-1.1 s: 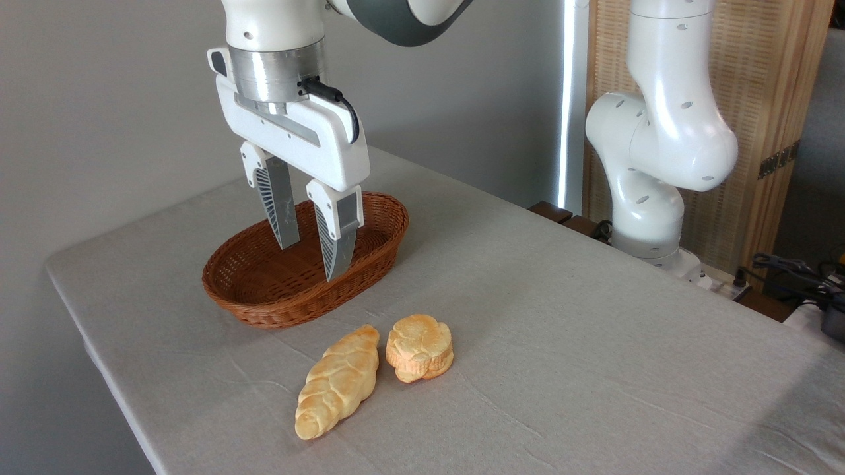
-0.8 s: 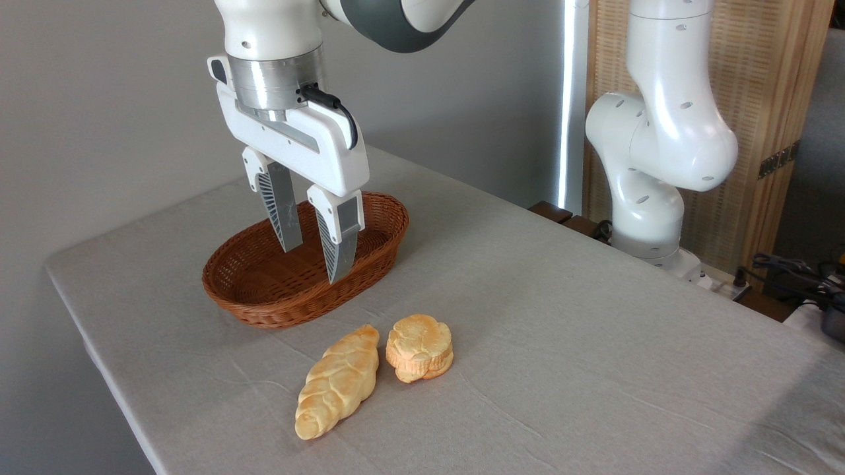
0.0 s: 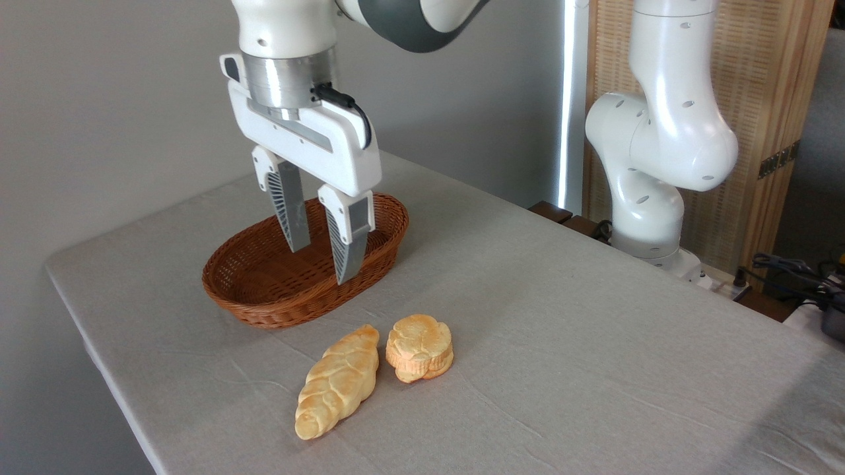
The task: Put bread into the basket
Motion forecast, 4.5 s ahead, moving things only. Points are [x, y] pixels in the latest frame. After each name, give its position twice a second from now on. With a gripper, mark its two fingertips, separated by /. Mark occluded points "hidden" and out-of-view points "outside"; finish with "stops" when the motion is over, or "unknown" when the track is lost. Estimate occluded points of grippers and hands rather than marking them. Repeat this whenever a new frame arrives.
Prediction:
round bread roll: [420, 348] [420, 348] [420, 348] [420, 348] [419, 350] [370, 292] [320, 233] [314, 241] [312, 258] [314, 257]
robot gripper: [298, 251]/[345, 282] [344, 292]/[390, 327] [385, 330]/[430, 367] [383, 335]/[428, 370] [391, 339]/[418, 362] [346, 281]/[368, 301] [299, 223]/[319, 241] [292, 226]/[314, 247] [285, 231]/[314, 257] [299, 237]/[333, 268]

